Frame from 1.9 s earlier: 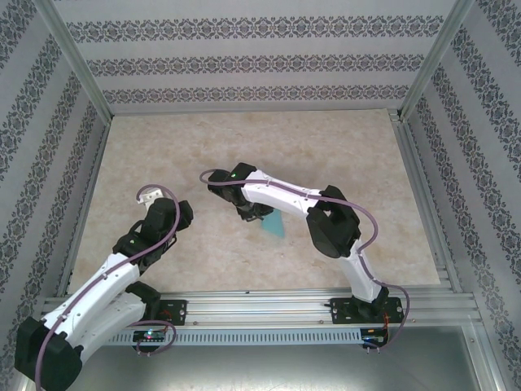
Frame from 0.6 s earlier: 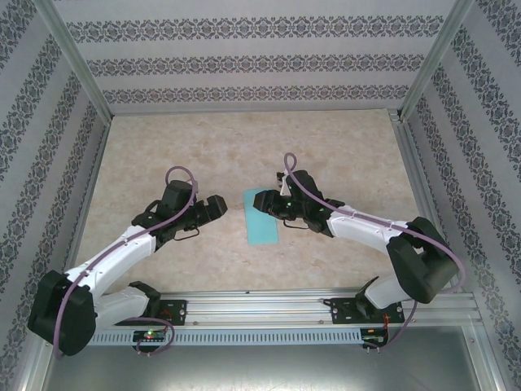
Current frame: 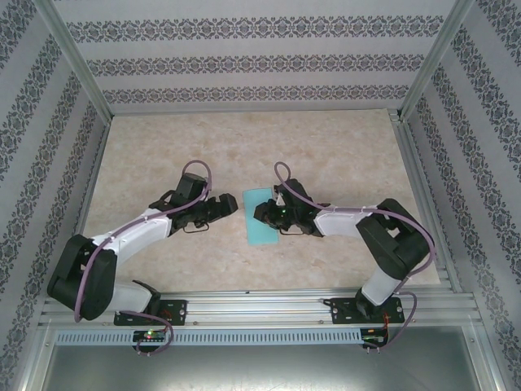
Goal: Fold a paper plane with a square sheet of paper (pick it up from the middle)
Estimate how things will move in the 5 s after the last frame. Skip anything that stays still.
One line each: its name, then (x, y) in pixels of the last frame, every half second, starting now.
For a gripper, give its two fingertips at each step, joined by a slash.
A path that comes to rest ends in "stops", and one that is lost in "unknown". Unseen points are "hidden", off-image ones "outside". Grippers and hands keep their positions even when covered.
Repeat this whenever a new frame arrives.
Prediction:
robot's left gripper: (215, 216)/(235, 207) (232, 206)/(245, 200) (251, 197)/(260, 194) (251, 203)/(259, 200) (251, 203)/(259, 200) (251, 203)/(259, 200) (248, 202)/(260, 198) (242, 218)/(257, 220) (248, 236)/(264, 248) (260, 242)/(271, 263) (262, 237)/(271, 256)
robot's right gripper: (255, 215)/(259, 218) (255, 222)/(260, 226) (274, 209)/(283, 215) (268, 219)/(278, 224) (268, 213)/(277, 219) (266, 214)/(273, 220) (265, 211)/(271, 216) (264, 210)/(268, 214) (266, 208)/(267, 209) stops

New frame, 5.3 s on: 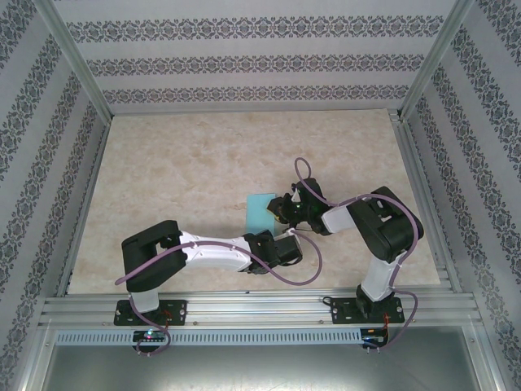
robot's left gripper: (265, 238)/(271, 249) (271, 242)/(271, 242) (264, 235)/(264, 235) (262, 233)/(262, 234) (263, 236)/(264, 236) (263, 232)/(263, 232) (256, 230)/(256, 230) (253, 229)/(253, 229) stops
robot's right gripper: (267, 208)/(269, 210) (270, 209)/(273, 213) (280, 206)/(287, 211) (277, 204)/(280, 206) (267, 207)/(269, 208) (269, 212)/(272, 212) stops

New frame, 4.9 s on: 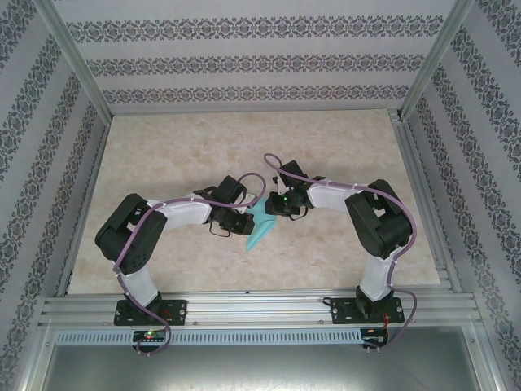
robot's right gripper: (268, 212)/(272, 212) (267, 211)/(272, 212) (281, 195)/(287, 197) (272, 227)/(273, 227) (256, 239)/(257, 240) (255, 241)/(256, 241) (254, 242)/(255, 243) (253, 243)/(255, 244) (253, 245)/(254, 246) (259, 232)/(260, 233) (258, 235)/(259, 236)

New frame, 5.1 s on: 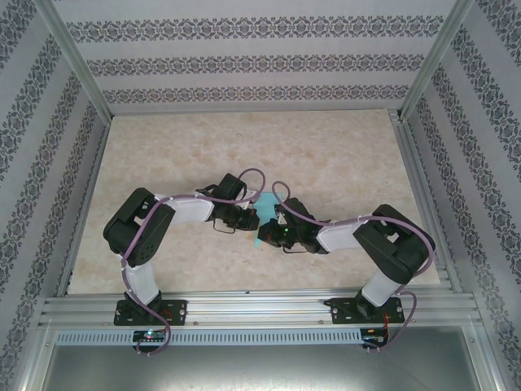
robot's right gripper: (258, 236)/(259, 236) (260, 232)/(261, 233) (264, 230)/(265, 231) (267, 216)/(269, 217) (270, 223)/(272, 224) (275, 212)/(275, 212) (278, 217)/(278, 218) (277, 208)/(279, 209) (272, 218)/(274, 219) (281, 212)/(283, 213) (271, 214)/(273, 215)

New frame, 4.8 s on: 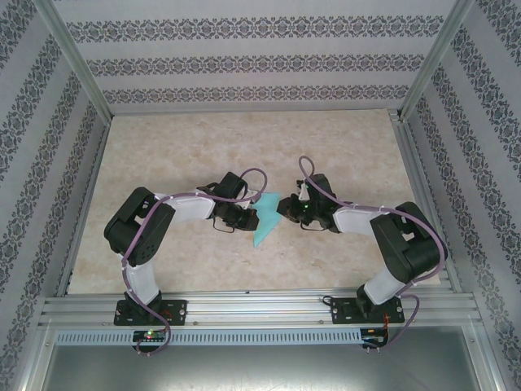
robot's left gripper: (256, 227)/(257, 227) (255, 227)/(256, 227) (246, 213)/(253, 214) (263, 238)/(266, 239) (260, 242)/(262, 242) (252, 241)/(254, 240) (243, 248)/(245, 248) (257, 224)/(261, 223) (254, 235)/(257, 235) stops
robot's right gripper: (277, 210)/(279, 211) (270, 219)/(272, 220) (270, 219)/(271, 220) (270, 219)/(271, 220) (270, 219)/(272, 220) (270, 219)/(272, 220) (271, 219)/(273, 220) (271, 219)/(273, 220) (271, 215)/(274, 216) (263, 225)/(264, 225) (261, 230)/(261, 230)

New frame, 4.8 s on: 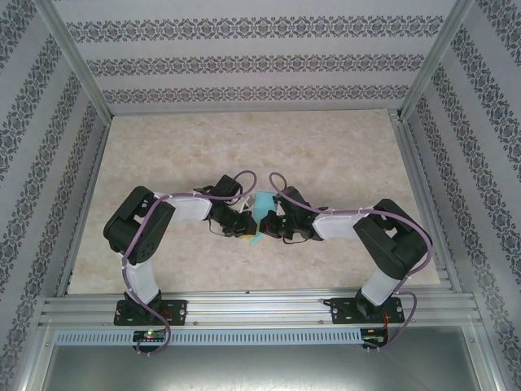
robot's left gripper: (254, 235)/(256, 235) (254, 235)/(256, 235) (254, 235)/(255, 235) (254, 235)/(256, 235) (253, 235)/(255, 235) (253, 224)/(256, 224) (265, 233)/(268, 232) (262, 236)/(264, 235) (251, 243)/(253, 242) (240, 238)/(243, 237) (244, 218)/(248, 217)
robot's right gripper: (260, 229)/(260, 229) (263, 228)/(264, 229) (278, 214)/(279, 215) (278, 207)/(280, 209) (270, 221)/(271, 221) (271, 221)/(272, 222) (271, 221)/(272, 222) (271, 221)/(272, 222) (271, 221)/(272, 222) (271, 221)/(272, 222) (273, 206)/(279, 207)

